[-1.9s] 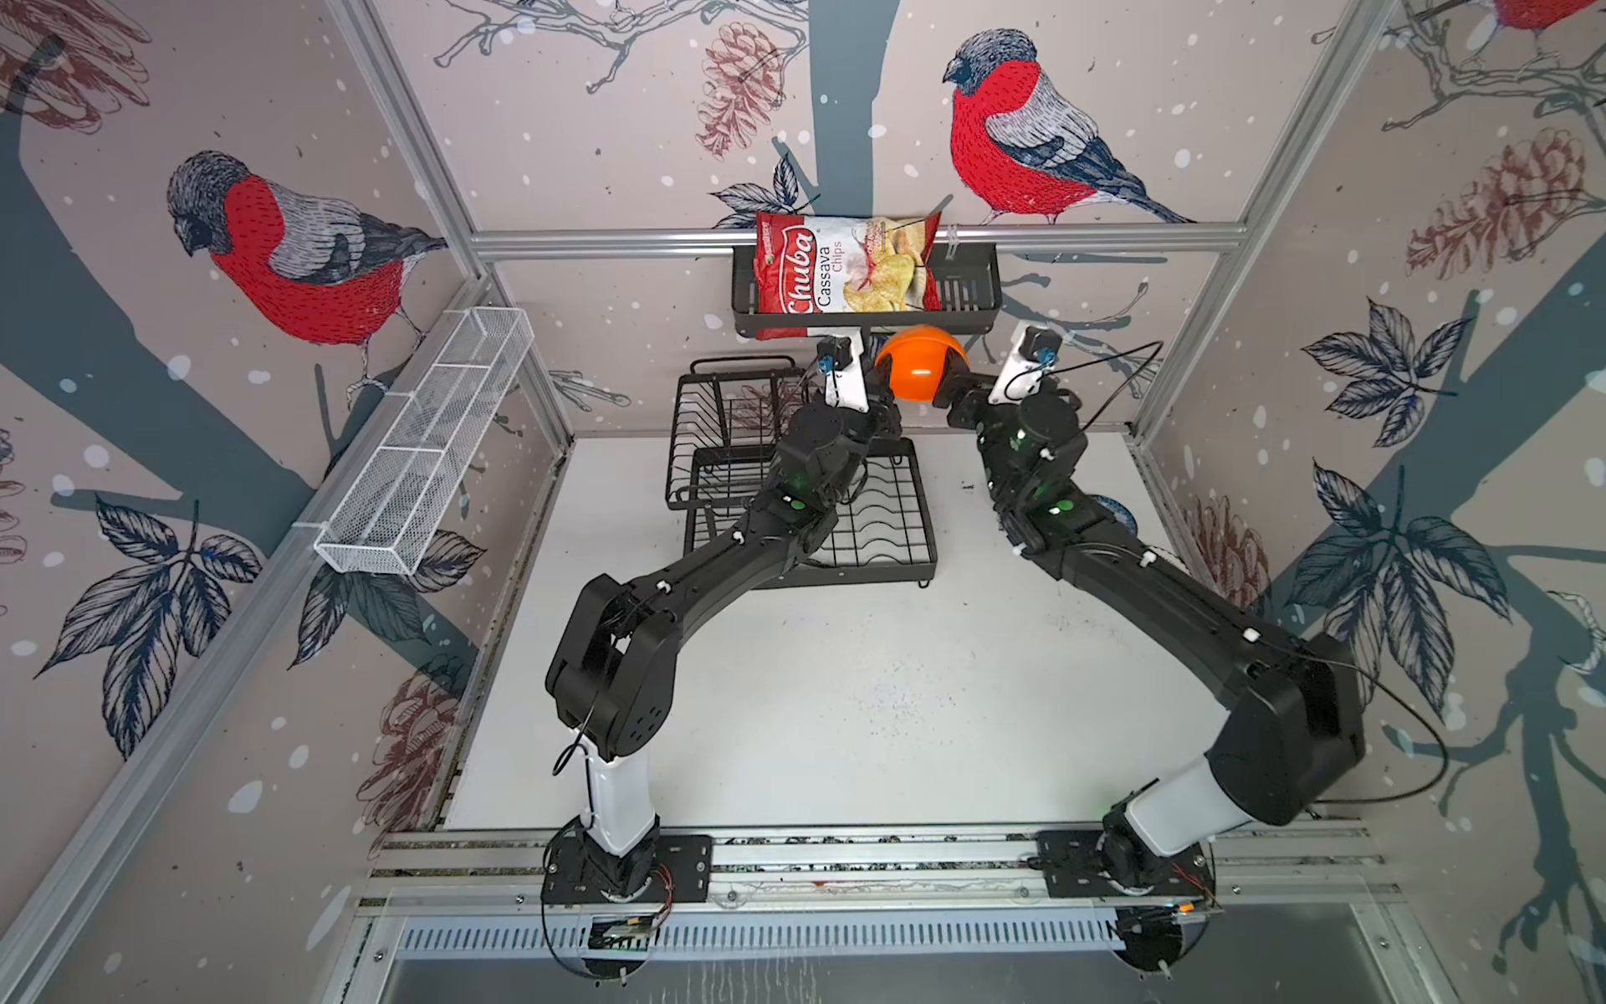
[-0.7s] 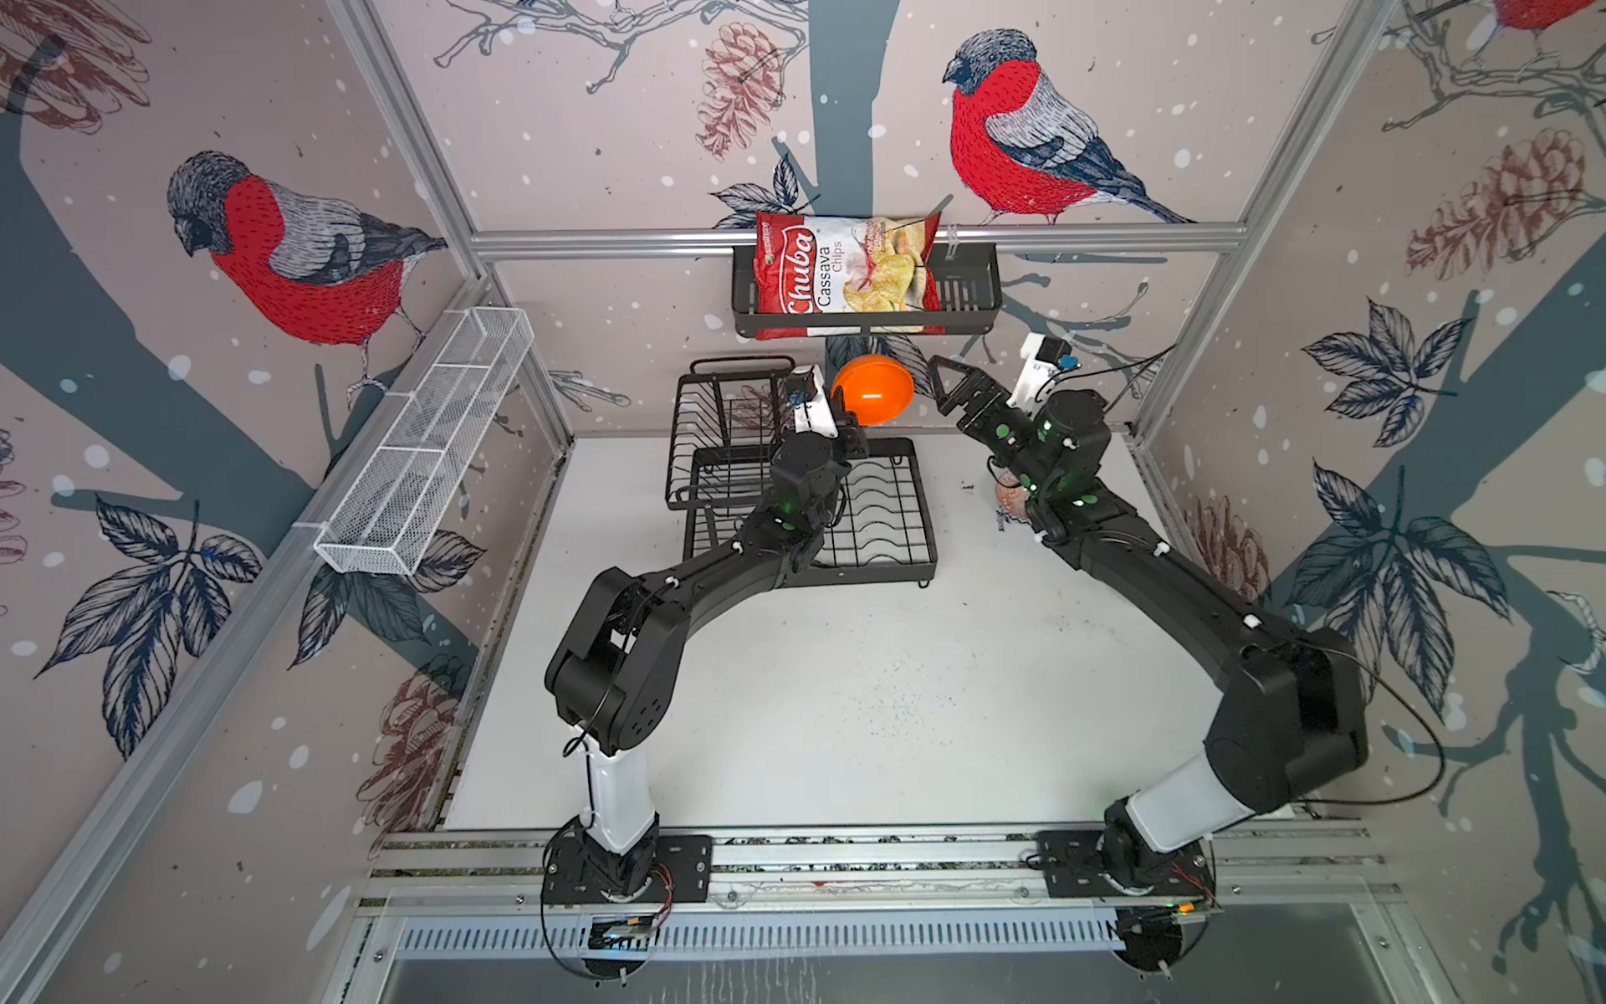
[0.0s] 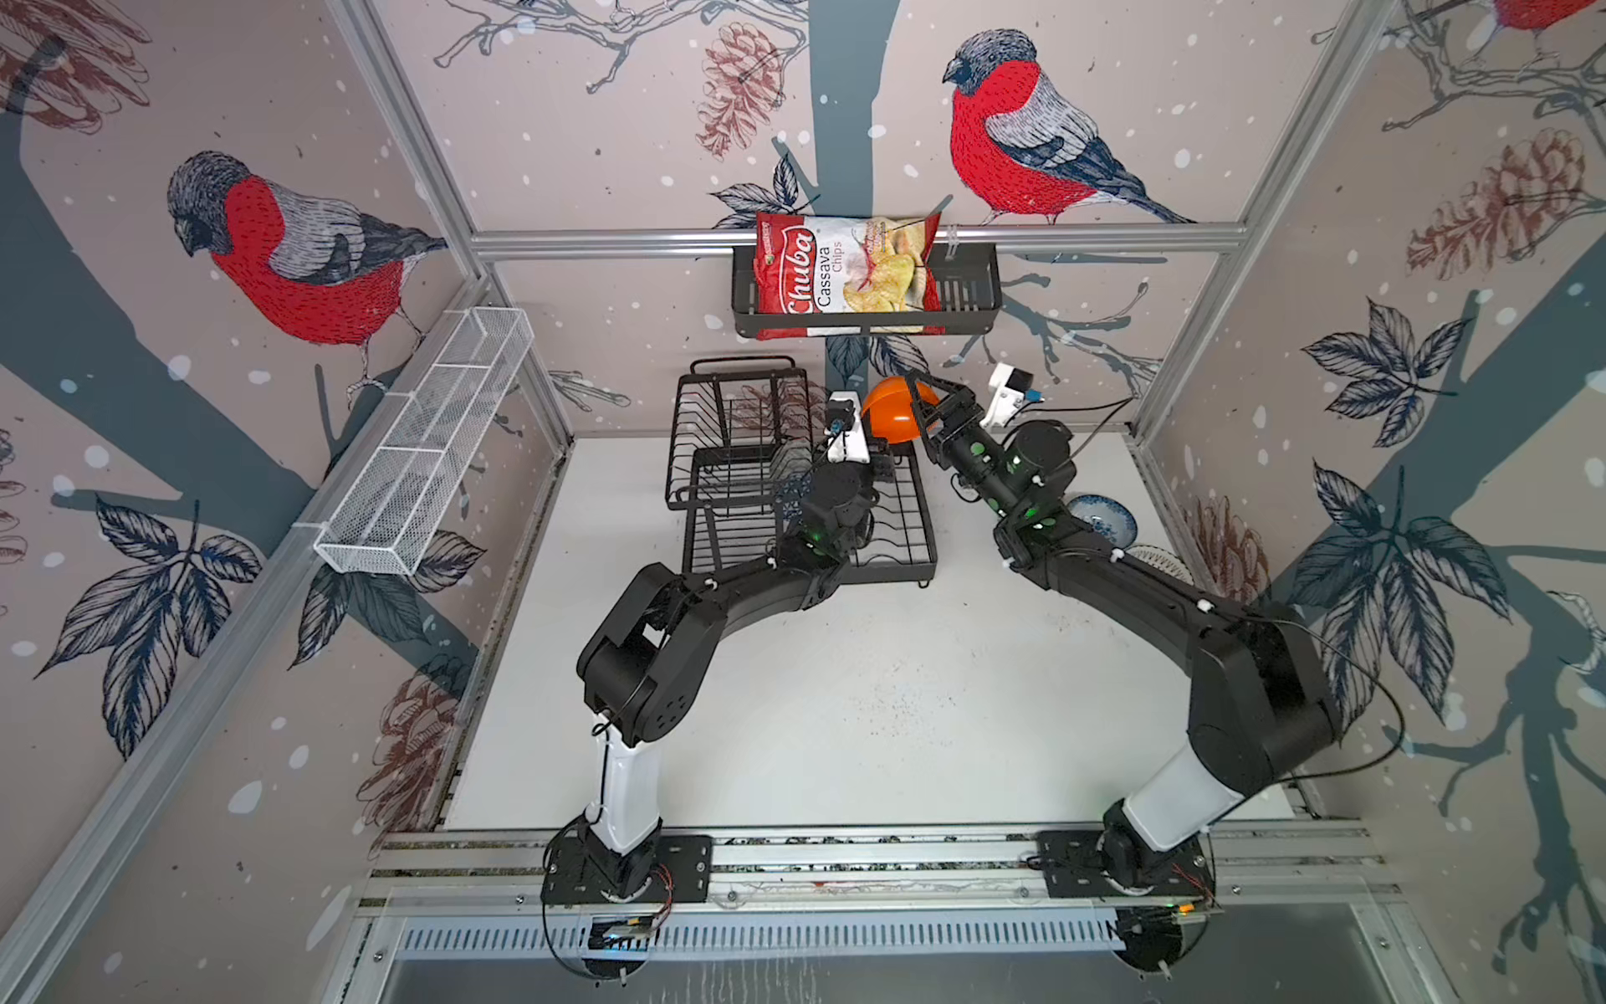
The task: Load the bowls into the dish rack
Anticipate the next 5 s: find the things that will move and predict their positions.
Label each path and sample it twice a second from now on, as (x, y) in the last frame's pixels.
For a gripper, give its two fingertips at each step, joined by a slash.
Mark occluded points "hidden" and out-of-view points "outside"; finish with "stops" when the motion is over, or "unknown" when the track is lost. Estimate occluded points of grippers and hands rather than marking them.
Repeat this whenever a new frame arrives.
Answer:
orange bowl: (896, 409) (896, 414) (896, 419) (918, 406) (943, 392) (952, 405) (907, 446) (852, 474) (814, 500) (796, 521) (790, 525)
robot's left gripper: (862, 407)/(868, 407) (870, 421)/(875, 421) (862, 423)/(868, 423) (867, 417)/(883, 419) (853, 407)/(908, 416) (835, 386)/(899, 398) (759, 361)/(818, 360) (763, 373)/(818, 369) stops
robot's right gripper: (909, 373)/(913, 400) (900, 385)/(902, 398) (893, 395)/(894, 399) (909, 391)/(909, 394) (941, 385)/(940, 387) (965, 389)/(965, 390) (906, 432)/(906, 435) (848, 459)/(847, 461) (810, 482)/(810, 485) (795, 490)/(795, 492) (791, 496)/(790, 498)

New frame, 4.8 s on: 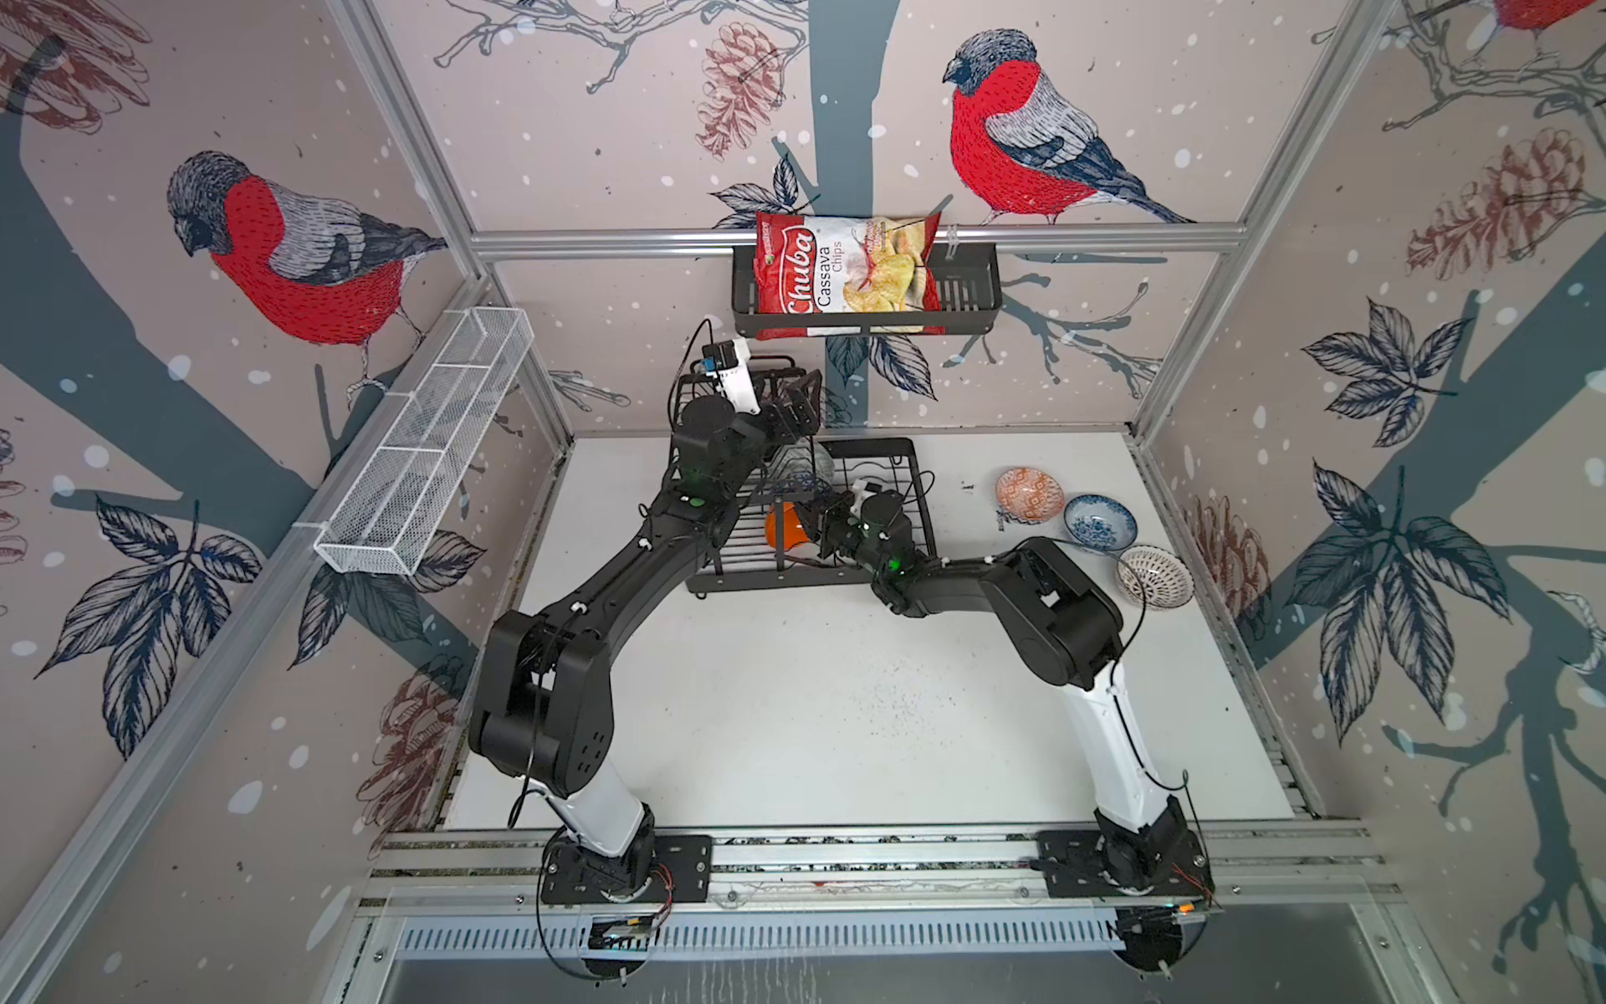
robot's left gripper: (763, 379)/(817, 374) (763, 379)/(817, 374) (763, 379)/(817, 374) (762, 379)/(816, 374) (762, 379)/(816, 374) (764, 381)/(818, 375) (764, 380)/(817, 374) (761, 379)/(815, 374) (766, 379)/(818, 374) (780, 377)/(831, 373) (836, 373)/(886, 375)
robot's right gripper: (790, 495)/(790, 498) (793, 497)/(792, 500) (801, 503)/(800, 506) (802, 505)/(801, 512) (801, 507)/(800, 515) (806, 502)/(804, 517) (810, 496)/(808, 514) (826, 490)/(823, 509) (863, 465)/(860, 486) (891, 448)/(889, 478) (969, 381)/(985, 425)

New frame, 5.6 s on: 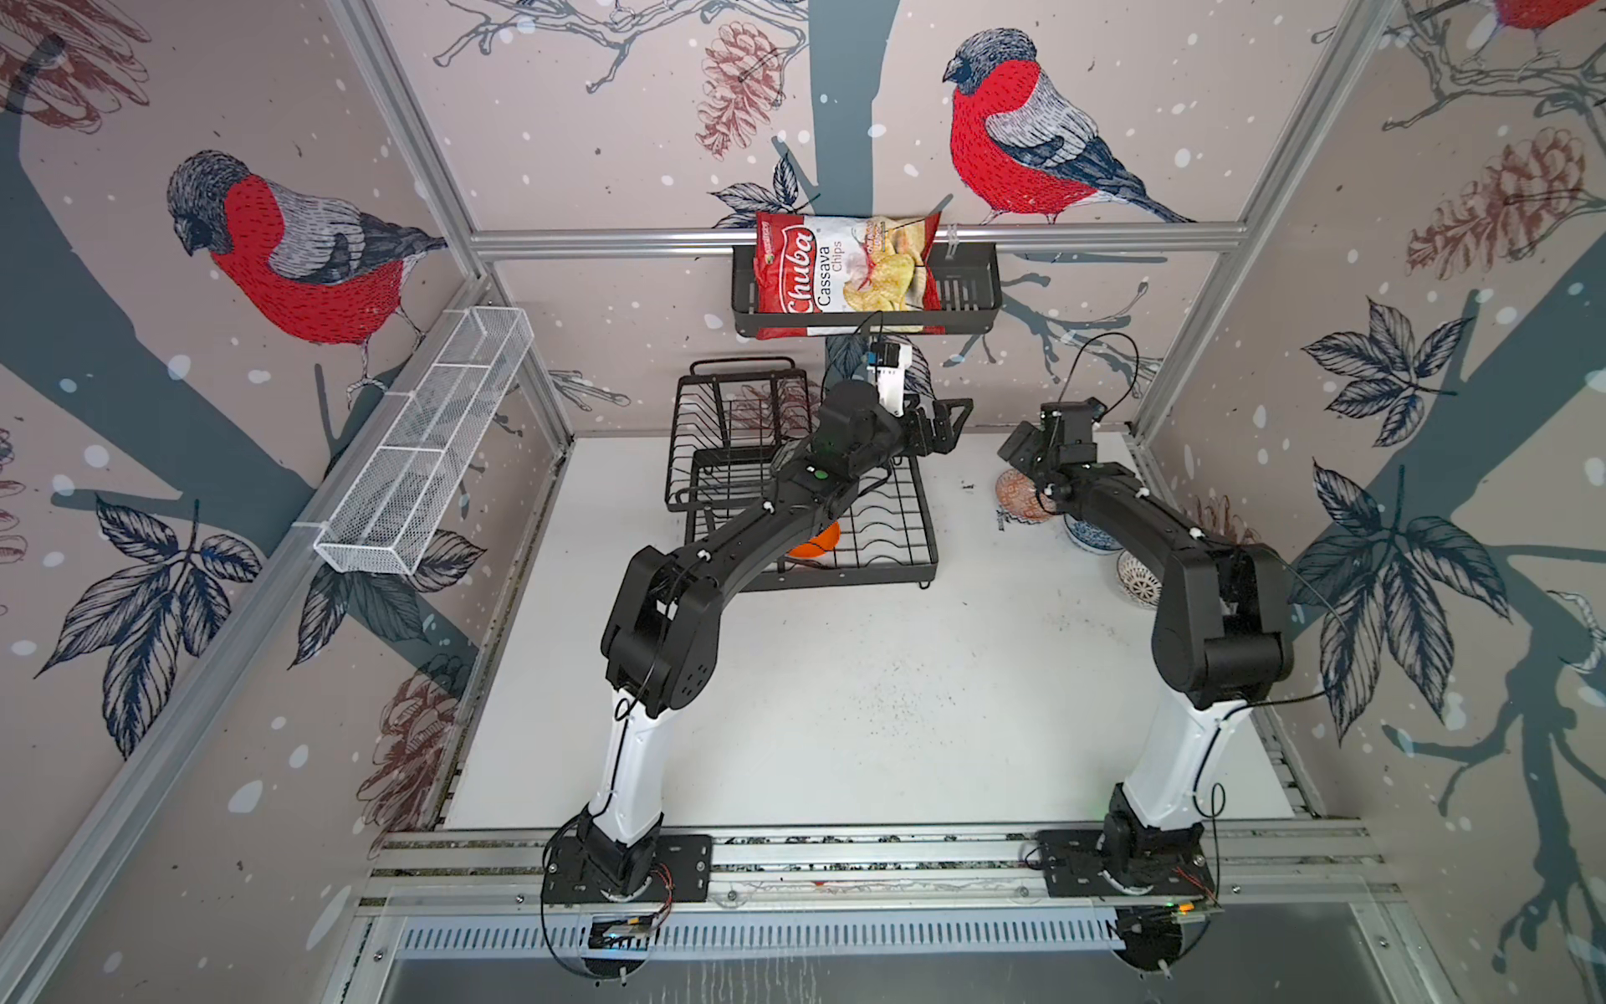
red patterned bowl: (1029, 494) (1029, 494) (1029, 494) (1028, 494) (1024, 491) (1013, 488) (1001, 478) (998, 464) (997, 463) (982, 461) (944, 459)
robot's left gripper: (920, 397)/(971, 403) (922, 410)/(973, 415) (923, 408)/(973, 414) (923, 408)/(973, 414) (921, 410)/(972, 416) (923, 412)/(974, 418) (936, 420)/(986, 424) (946, 434)/(985, 438) (972, 444)/(983, 446) (954, 456)/(959, 457) (911, 449)/(917, 450)
robot's right gripper: (1014, 441)/(1057, 472) (1037, 494)/(1070, 526) (1036, 489)/(1061, 517) (1024, 499)/(1045, 523) (1029, 512)/(1042, 529) (1030, 514)/(1033, 518) (1020, 497)/(1022, 499) (1020, 480)/(1022, 481) (1026, 484)/(1028, 486) (1024, 456)/(1043, 473) (994, 438)/(1010, 472)

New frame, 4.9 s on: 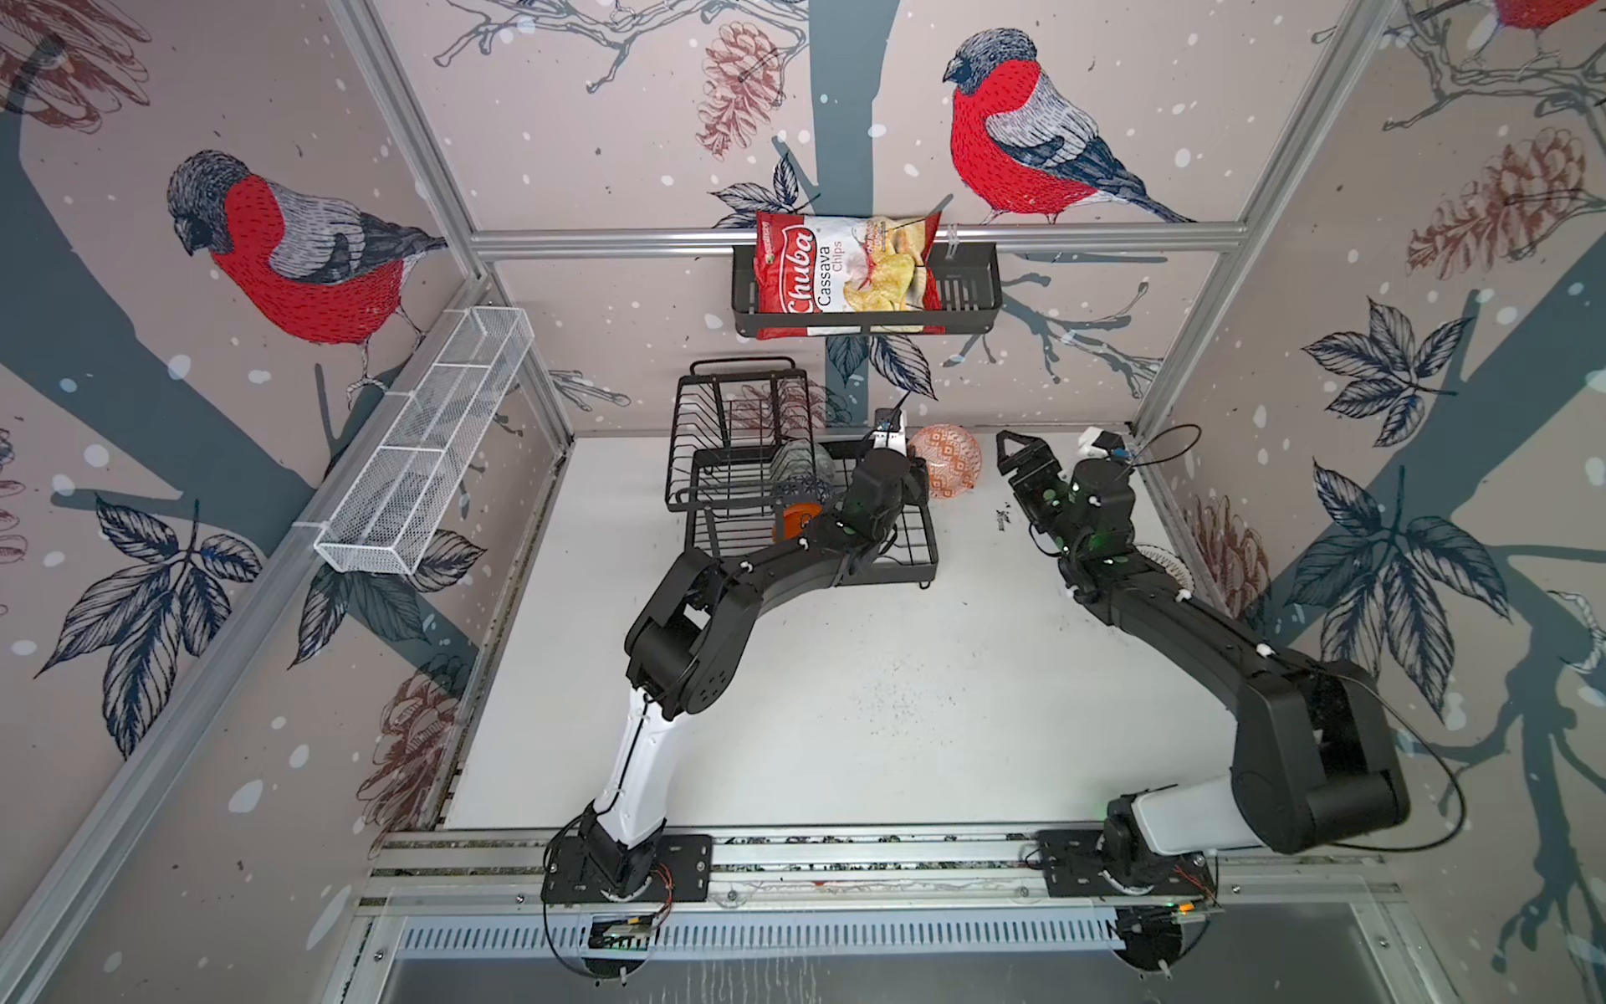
red patterned bowl: (944, 459) (944, 457) (950, 465) (945, 461) (938, 456) (931, 451) (918, 453) (900, 459) (889, 463) (880, 466) (872, 469)
robot's left gripper: (910, 450)/(915, 450) (918, 442)/(923, 443) (928, 448)/(934, 449) (917, 457)/(923, 458) (883, 431)/(926, 438) (850, 393)/(916, 405) (842, 387)/(902, 398) stops
robot's right gripper: (1001, 435)/(1020, 468) (971, 434)/(971, 469) (963, 413)/(956, 440) (953, 435)/(953, 437) (975, 425)/(974, 427) (954, 430)/(953, 432) (895, 427)/(895, 429) (875, 430)/(875, 433) (867, 435)/(867, 438) stops

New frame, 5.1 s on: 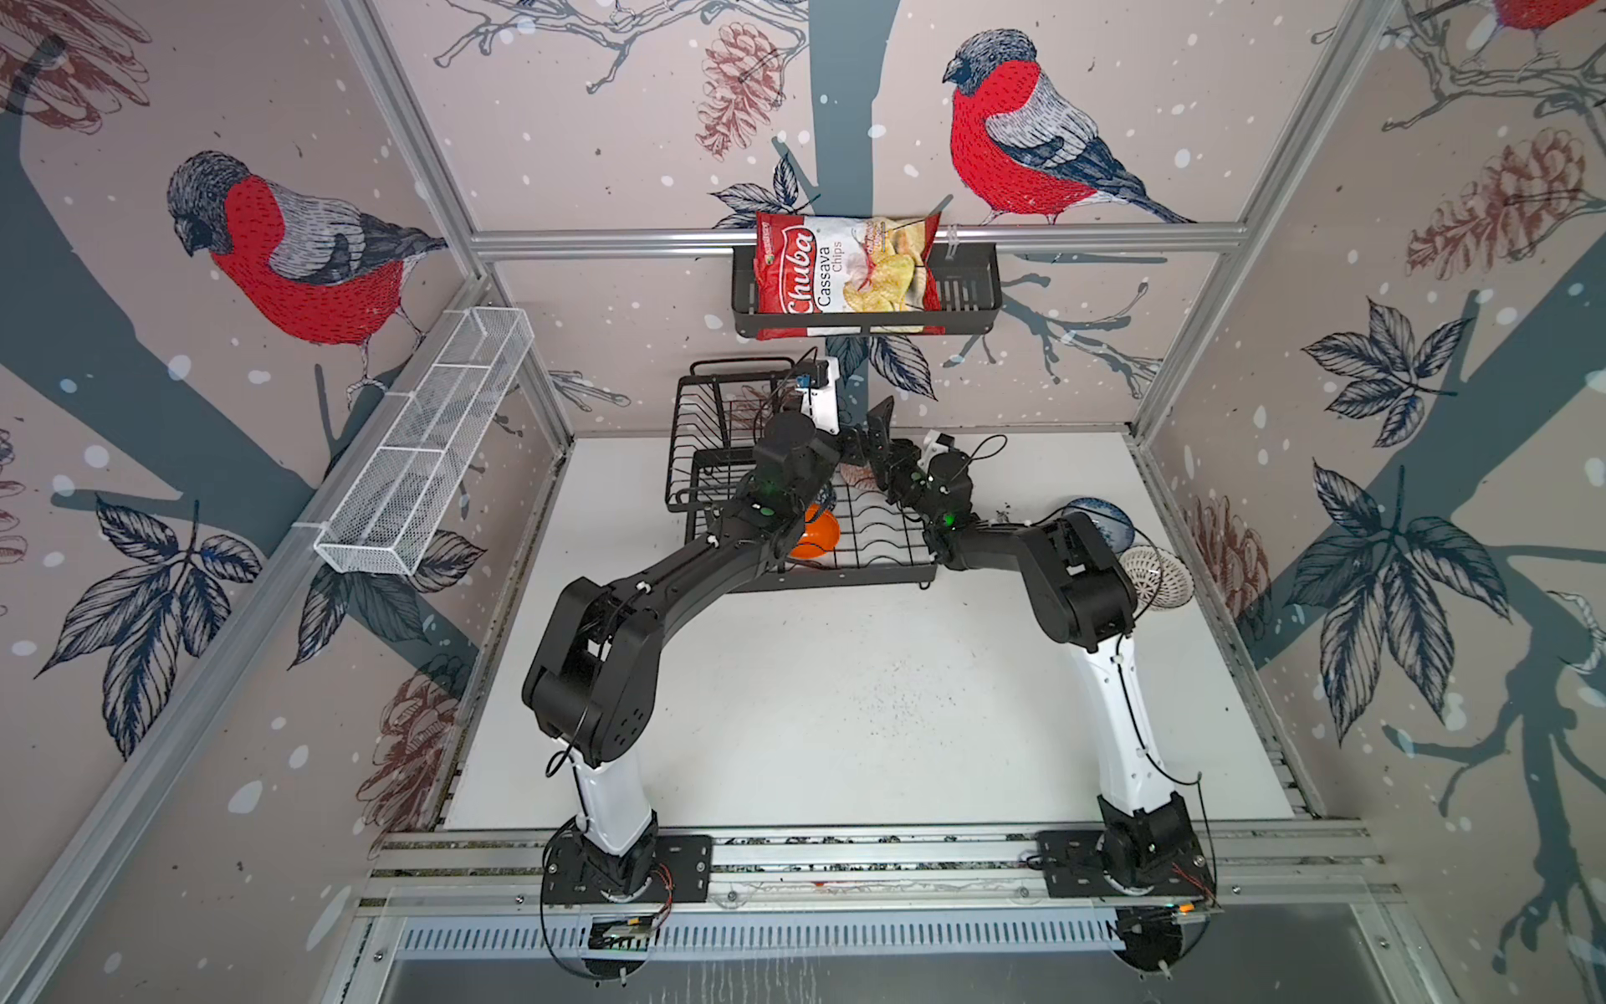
blue and white floral bowl: (1099, 522) (1099, 522) (1099, 522) (1099, 522) (1099, 522) (1093, 521) (1055, 514) (1011, 503) (1008, 505) (1004, 505) (997, 483)
robot's left gripper: (831, 390)/(890, 399) (830, 390)/(890, 399) (829, 389)/(889, 399) (884, 392)/(941, 407) (900, 400)/(955, 414) (906, 405)/(960, 419) (903, 404)/(958, 417) (900, 403)/(955, 416) (904, 405)/(958, 418) (917, 411)/(970, 423) (924, 420)/(976, 431)
robot's right gripper: (866, 441)/(866, 447) (871, 433)/(871, 441) (916, 398)/(927, 421) (995, 417)/(1039, 451) (1055, 488)/(1102, 508) (1050, 515)/(1069, 522) (1014, 501)/(1017, 502) (970, 501)/(983, 504) (1022, 493)/(1054, 506) (1027, 515)/(1031, 517) (1020, 491)/(1023, 492)

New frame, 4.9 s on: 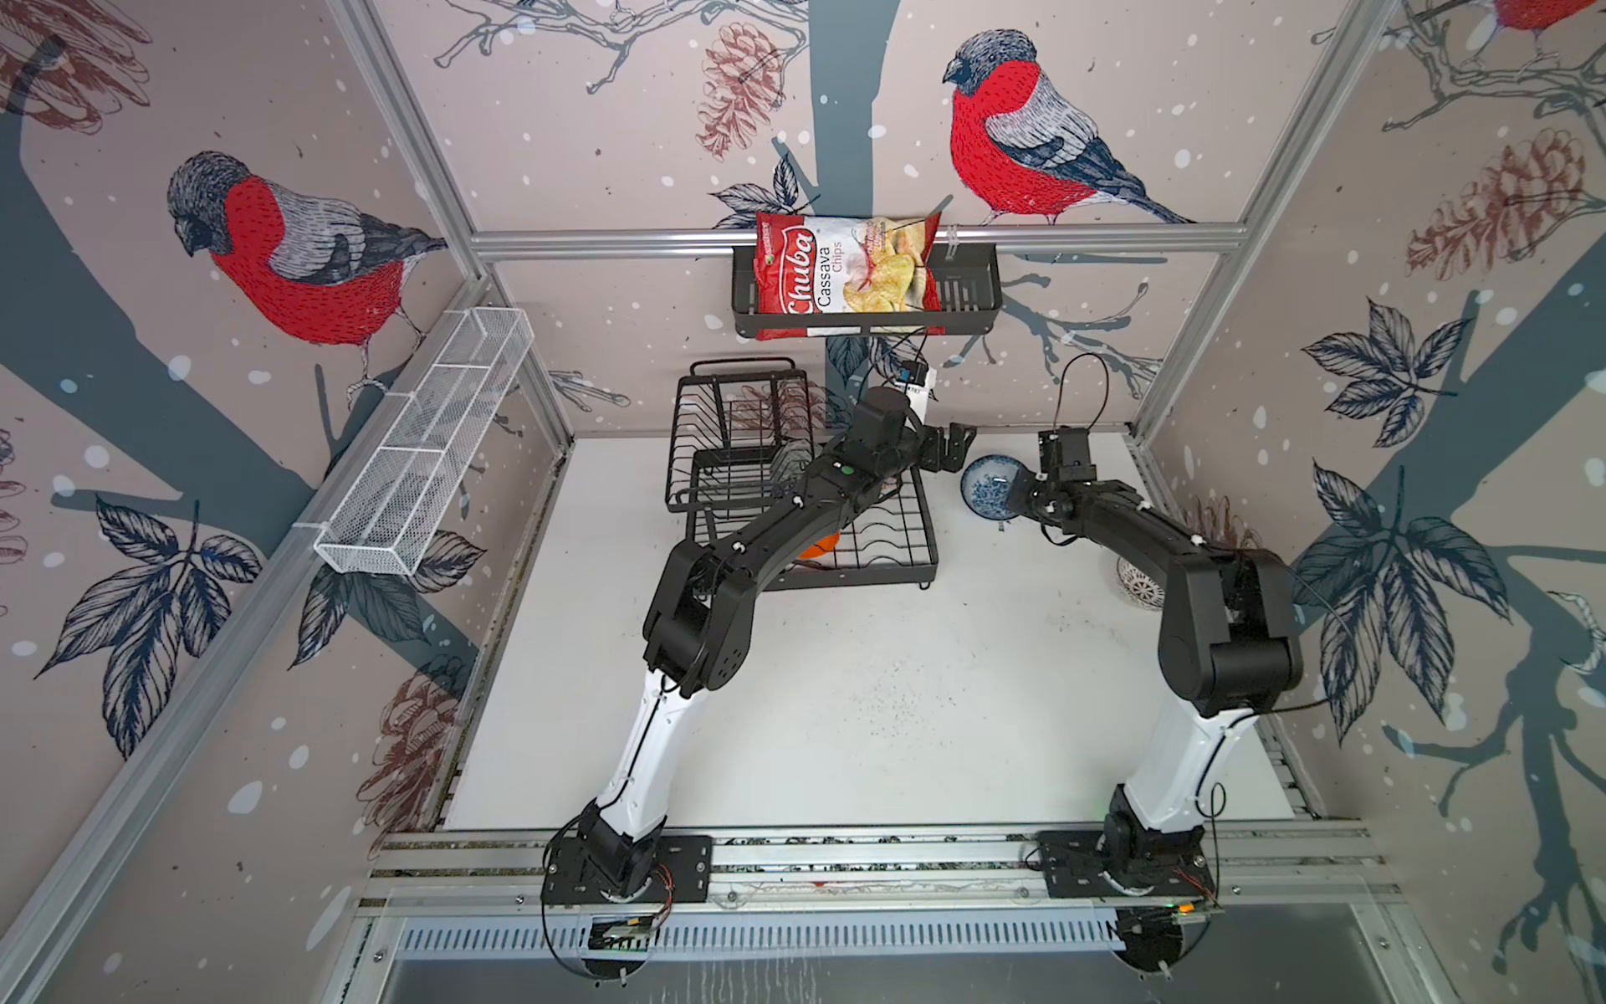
blue and white floral bowl: (996, 487) (999, 467) (1001, 459) (989, 462) (941, 457) (941, 457) (952, 470) (957, 474) (958, 472) (971, 458) (981, 447)
robot's left gripper: (923, 419)/(975, 430) (931, 428)/(976, 437) (958, 440)/(982, 445) (963, 452)/(968, 453) (911, 444)/(916, 444) (906, 442)/(912, 443) (934, 450)/(940, 452) (927, 460)/(932, 461) (928, 462)/(934, 464) (943, 460)/(945, 461) (886, 427)/(937, 439)
robot's right gripper: (1022, 496)/(1026, 497) (1024, 473)/(1028, 474) (1030, 467)/(1034, 468) (1017, 448)/(1037, 457) (993, 432)/(1025, 457) (978, 422)/(987, 453) (971, 429)/(970, 451) (963, 444)/(962, 446) (969, 435)/(967, 443) (989, 438)/(988, 440) (988, 435)/(988, 437)

